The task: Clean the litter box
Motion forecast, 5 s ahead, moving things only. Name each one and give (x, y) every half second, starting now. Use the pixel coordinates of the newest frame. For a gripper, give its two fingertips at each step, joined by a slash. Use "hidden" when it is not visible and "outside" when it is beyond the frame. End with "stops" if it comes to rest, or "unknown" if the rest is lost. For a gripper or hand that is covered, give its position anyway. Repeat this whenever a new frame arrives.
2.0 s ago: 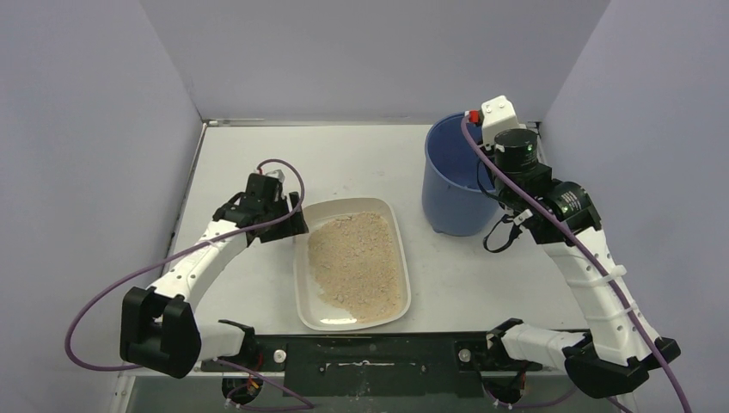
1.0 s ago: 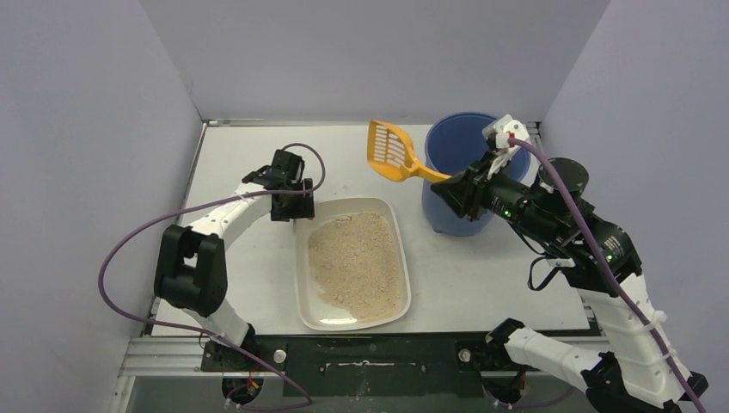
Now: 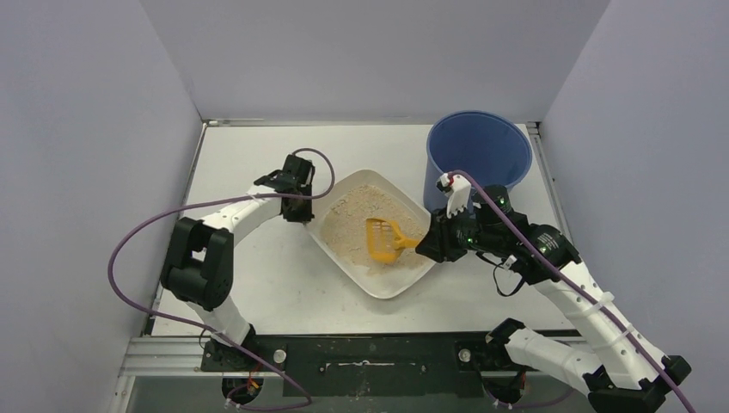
white litter tray: (372, 234) (380, 264) (382, 268) (382, 266) (385, 260) (378, 257) (372, 261) (366, 258) (360, 252) (356, 249) (350, 245)
yellow slotted litter scoop: (398, 241) (403, 238) (403, 238) (417, 251) (435, 261) (445, 263) (437, 278) (427, 283) (414, 286) (400, 278) (390, 270)
robot's left gripper: (304, 221)/(307, 221) (303, 259)/(307, 258) (299, 266)/(317, 264) (307, 253)/(324, 254) (326, 249)/(329, 249) (310, 262)/(313, 263) (304, 274)/(307, 274) (299, 266)/(302, 266) (292, 250)/(295, 251) (290, 250)/(293, 250) (280, 243)/(284, 244)
robot's right gripper: (418, 248)/(423, 245) (417, 244)/(422, 242) (417, 244)/(423, 242) (432, 256)/(438, 255) (449, 266)/(455, 266) (454, 266)/(461, 267) (445, 275)/(452, 275) (444, 284)/(450, 285) (437, 300)/(443, 302) (421, 297)/(426, 299) (407, 286)/(411, 289)

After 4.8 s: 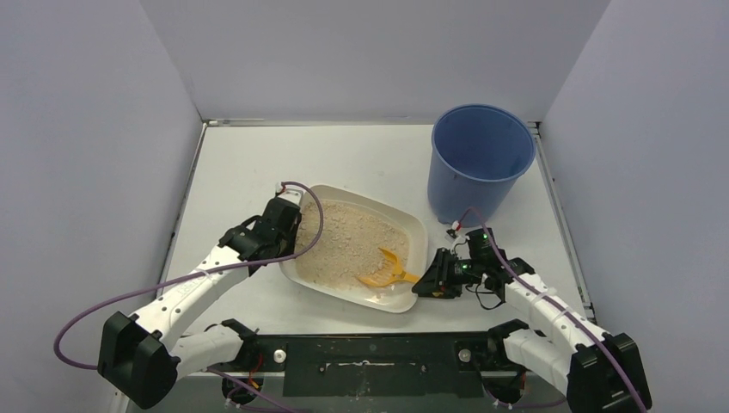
white litter tray: (353, 248) (346, 243) (347, 241) (344, 239) (341, 238) (353, 239) (369, 256) (372, 266) stops
yellow slotted litter scoop: (394, 273) (385, 267) (387, 266) (384, 262) (380, 259) (378, 253) (377, 249) (385, 258) (386, 267) (372, 258) (360, 244)
robot's left gripper: (286, 246)/(289, 247) (275, 241)/(279, 241) (278, 240)/(282, 241) (273, 237)/(277, 237) (268, 235)/(272, 236) (272, 238)/(277, 239) (303, 246)/(306, 248) (303, 246)/(306, 247) (303, 246)/(307, 247) (304, 242)/(308, 244) (307, 237)/(310, 238)
robot's right gripper: (413, 291)/(418, 294) (401, 284)/(406, 287) (406, 284)/(410, 287) (399, 280)/(402, 284) (393, 278)/(396, 281) (397, 281)/(401, 283) (390, 267)/(393, 269) (400, 280)/(403, 282) (404, 296)/(408, 298) (389, 283)/(392, 285) (375, 268)/(376, 270)

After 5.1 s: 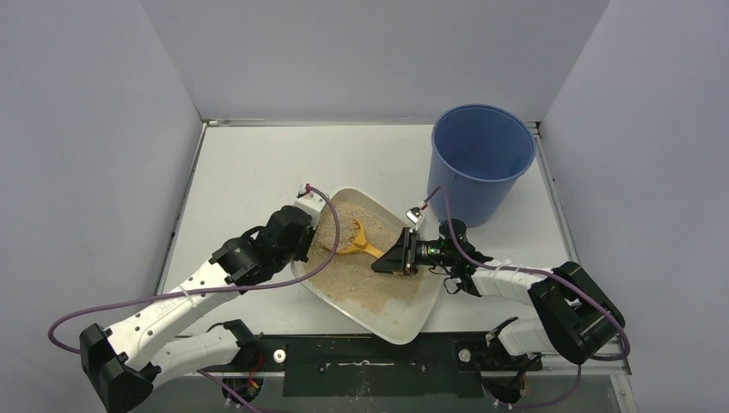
yellow slotted litter scoop: (357, 241) (361, 245) (365, 248) (375, 235) (378, 234) (379, 236) (379, 238) (378, 240) (379, 237) (401, 196) (448, 162)
robot's left gripper: (305, 236)/(308, 237) (303, 246)/(307, 248) (295, 247)/(298, 247) (295, 252)/(301, 252) (289, 248)/(306, 247) (282, 234)/(302, 234) stops
robot's right gripper: (372, 266)/(374, 268) (375, 267)/(376, 268) (382, 275)/(384, 276) (391, 265)/(391, 266) (394, 267)/(394, 268) (395, 272)/(395, 273) (396, 275)/(396, 276) (393, 276)/(393, 277) (394, 273)/(394, 274) (405, 235)/(406, 236) (439, 197)/(441, 200)

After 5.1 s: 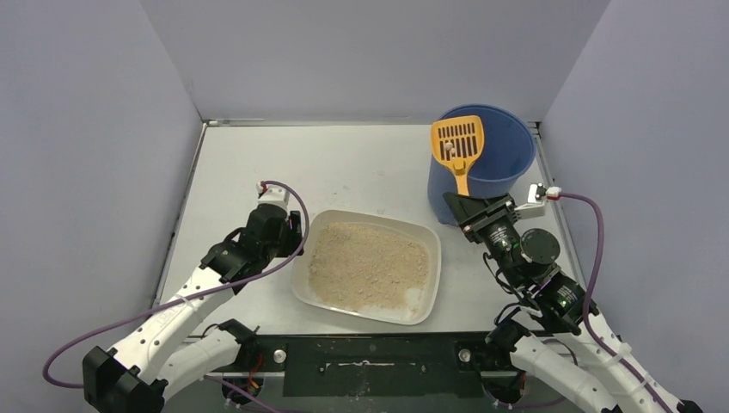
yellow slotted litter scoop: (459, 156) (494, 142) (500, 138) (505, 132) (487, 127) (415, 166) (379, 222) (365, 255) (360, 266) stops
robot's left gripper: (279, 237)/(300, 238) (281, 237)/(302, 238) (280, 236)/(302, 237) (279, 236)/(301, 236) (280, 236)/(302, 237) (283, 216)/(309, 218) (297, 222)/(322, 232) (325, 244)/(338, 259) (337, 252)/(337, 253) stops
robot's right gripper: (445, 194)/(447, 197) (475, 180)/(480, 183) (488, 181)/(496, 182) (505, 176)/(513, 174) (493, 172)/(502, 169) (435, 203)/(441, 198) (409, 255)/(412, 249) (404, 284)/(404, 278) (403, 290)/(402, 284) (404, 295)/(406, 267) (408, 273)/(413, 246)

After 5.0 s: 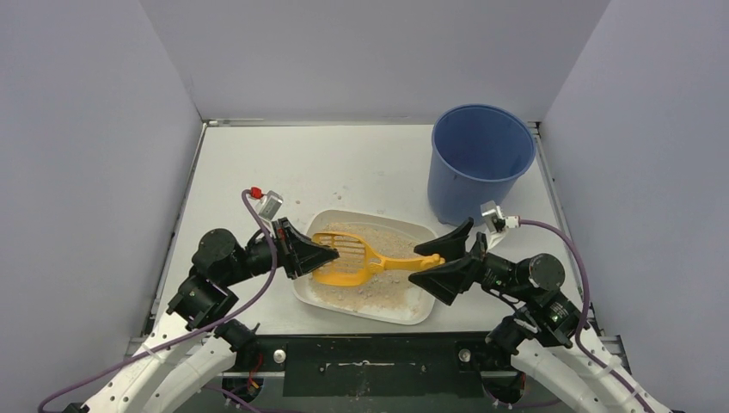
white litter tray: (366, 267) (366, 267) (366, 267) (366, 267) (366, 267) (366, 267) (366, 267) (369, 263) (369, 260) (363, 255) (355, 253)
yellow slotted litter scoop: (362, 261) (361, 257) (362, 258) (363, 257) (382, 256) (382, 259) (382, 263) (364, 267) (352, 266) (342, 257) (335, 248)
robot's left gripper: (338, 250)/(339, 251) (337, 247)/(338, 248) (338, 247)/(338, 248) (334, 245)/(339, 249) (301, 240)/(321, 240) (288, 252)/(312, 248) (295, 263)/(307, 262) (301, 263)/(304, 263) (301, 261)/(305, 261) (296, 240)/(300, 240) (293, 224)/(297, 225)
robot's right gripper: (409, 274)/(414, 247) (397, 274)/(399, 251) (405, 268)/(405, 261) (405, 264)/(406, 260) (411, 262)/(415, 260) (420, 267)/(425, 266) (403, 261)/(408, 261) (380, 259)/(385, 260) (373, 262)/(378, 263) (371, 257)/(375, 258) (365, 254)/(369, 256)

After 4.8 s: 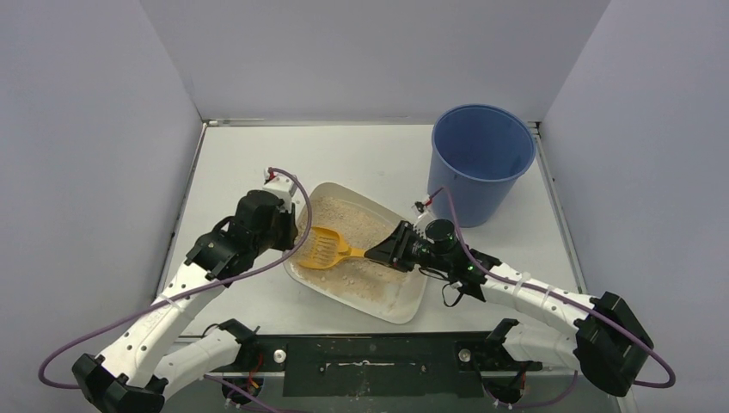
white litter tray: (358, 252) (351, 256) (353, 257) (360, 264) (367, 267) (371, 271) stops
yellow slotted litter scoop: (337, 250) (332, 244) (340, 242) (351, 250) (366, 245) (374, 245) (375, 243) (389, 212) (426, 177) (474, 153) (507, 151)
robot's left gripper: (294, 229)/(298, 230) (294, 219)/(298, 220) (298, 219)/(301, 220) (300, 234)/(304, 234) (299, 245)/(303, 245) (302, 262)/(308, 261) (296, 261)/(319, 258) (278, 240)/(314, 239) stops
robot's right gripper: (367, 255)/(371, 258) (365, 254)/(367, 257) (373, 254)/(375, 256) (381, 262)/(382, 265) (399, 256)/(400, 258) (404, 263)/(405, 265) (407, 262)/(407, 264) (418, 237)/(418, 239) (458, 196)/(458, 199) (493, 180)/(492, 184) (515, 181)/(517, 186)

